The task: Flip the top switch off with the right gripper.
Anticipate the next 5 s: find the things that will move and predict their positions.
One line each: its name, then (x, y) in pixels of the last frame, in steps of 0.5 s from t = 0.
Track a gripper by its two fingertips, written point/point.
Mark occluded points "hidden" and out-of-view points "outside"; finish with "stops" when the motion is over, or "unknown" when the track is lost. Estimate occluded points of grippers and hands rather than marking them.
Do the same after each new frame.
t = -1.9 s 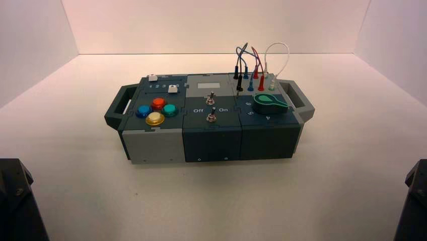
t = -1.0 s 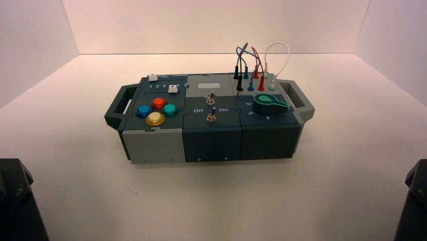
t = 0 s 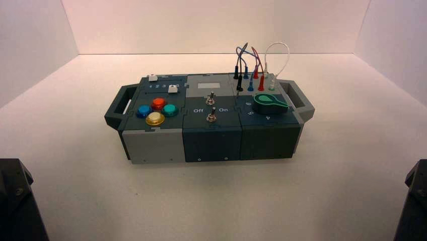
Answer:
robot's left gripper: outside outside (98, 44)/(98, 43) (113, 59)/(113, 59) (116, 66)/(116, 66) (121, 87)/(122, 87) (125, 95)/(125, 95) stops
robot's right gripper: outside (324, 1)/(325, 1) (310, 12)/(310, 12) (281, 41)/(281, 41) (271, 44)/(272, 44) (260, 51)/(261, 51) (246, 67)/(246, 67) (232, 79)/(232, 79) (227, 82)/(227, 82) (226, 91)/(226, 91) (226, 92)/(226, 92)

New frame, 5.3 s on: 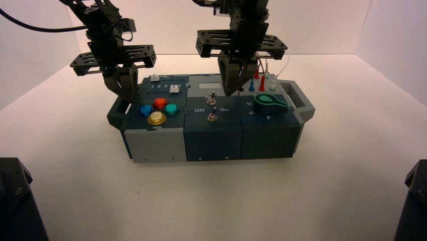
robot's right gripper: (227, 92)/(228, 92) (222, 98)/(223, 98) (217, 98)/(218, 98) (208, 95)/(208, 95) (207, 94)/(207, 94) (205, 91)/(205, 91) (193, 92)/(194, 92) (209, 87)/(210, 87) (220, 88)/(220, 88) (213, 95)/(213, 95) (208, 95)/(208, 95)

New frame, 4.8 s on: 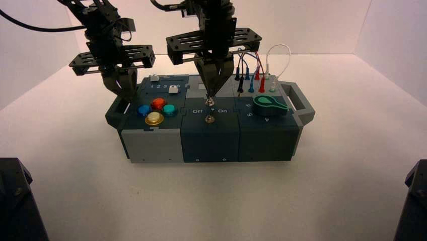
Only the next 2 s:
robot's right gripper: (209, 95)/(209, 95) (208, 98)/(208, 98) (207, 95)/(207, 95) (192, 85)/(192, 85) (196, 87)/(196, 87)

